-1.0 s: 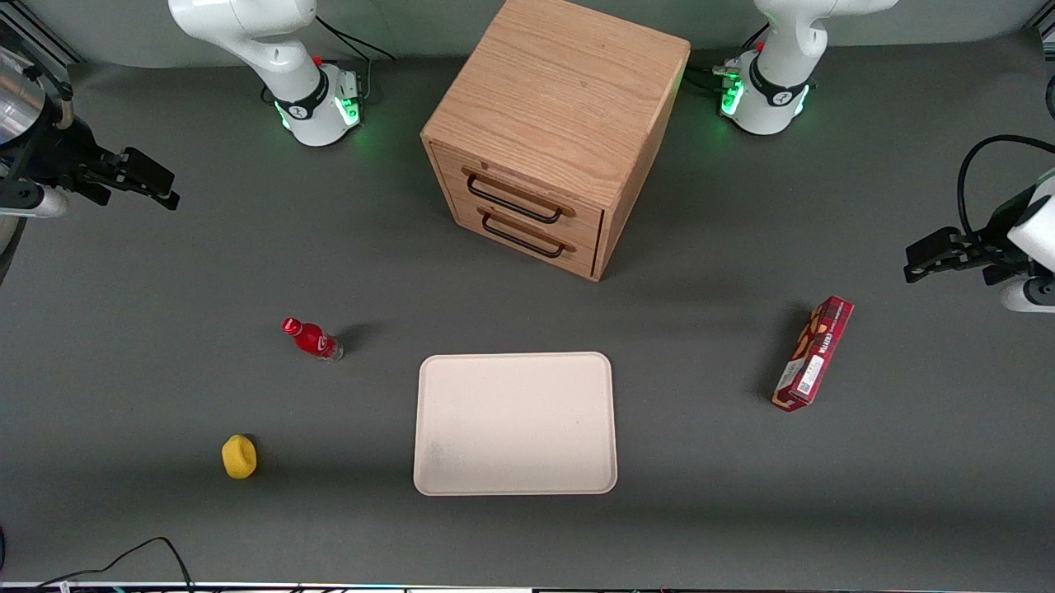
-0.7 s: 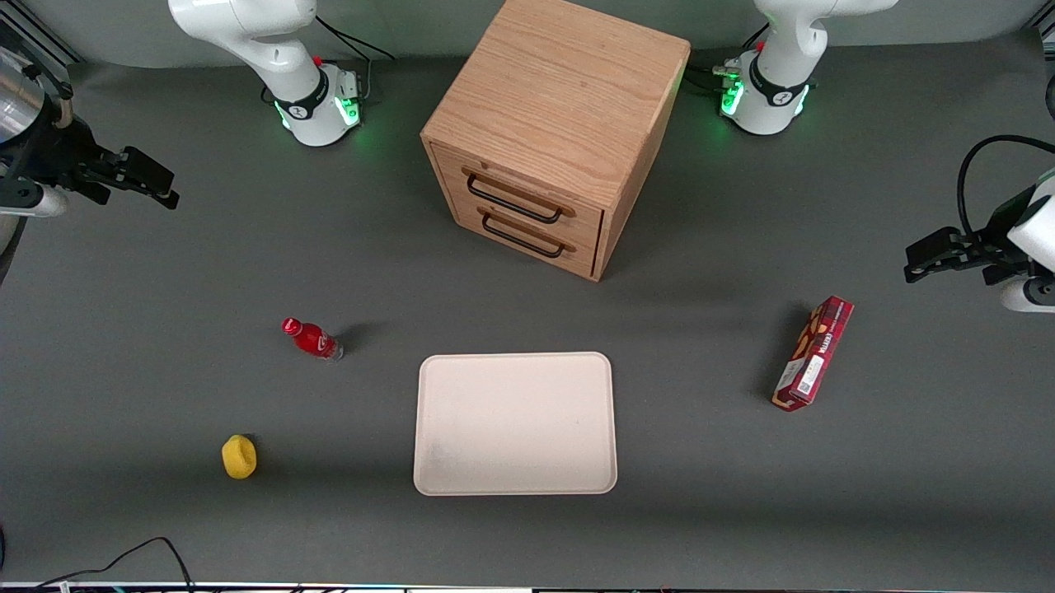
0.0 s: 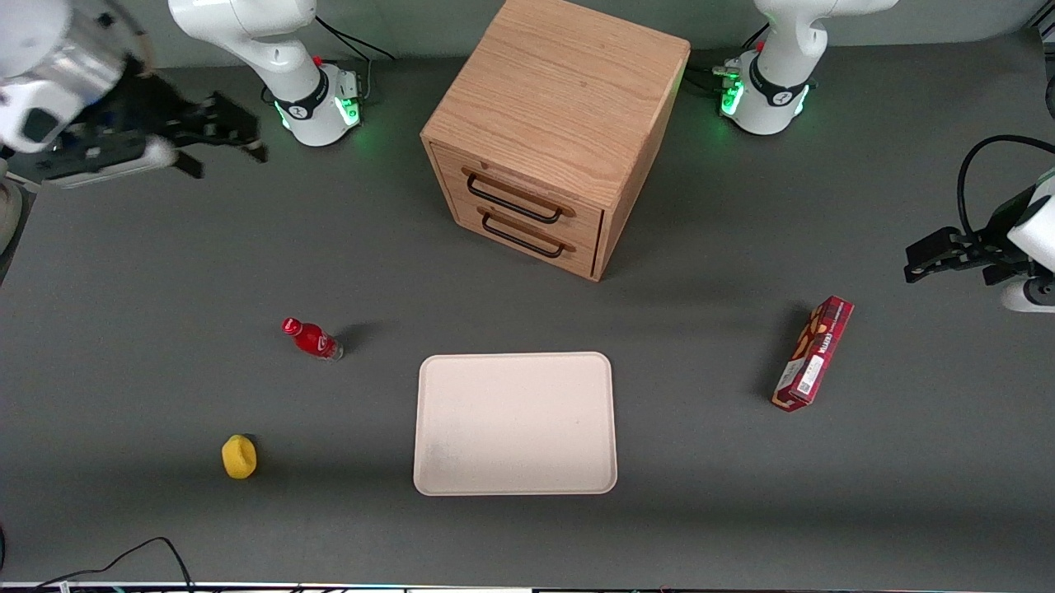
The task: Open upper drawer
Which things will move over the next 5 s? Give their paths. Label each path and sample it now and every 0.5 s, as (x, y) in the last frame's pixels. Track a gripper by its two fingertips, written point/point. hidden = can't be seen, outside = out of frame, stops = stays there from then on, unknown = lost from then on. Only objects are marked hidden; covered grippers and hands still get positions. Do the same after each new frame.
upper wooden drawer with black handle: (546, 142) (546, 142) (546, 142) (546, 142) (546, 142) (543, 146) (527, 179) (521, 190) (511, 211) (496, 239) (485, 260)
gripper: (207, 172)/(266, 157) (370, 200)/(405, 150) (468, 224)/(492, 173) (487, 240)/(510, 193) (497, 244)/(519, 198) (497, 258)/(519, 213) (478, 297)/(501, 252) (469, 307)/(493, 262) (456, 333)/(477, 287) (428, 359)/(446, 309) (401, 386)/(420, 333)

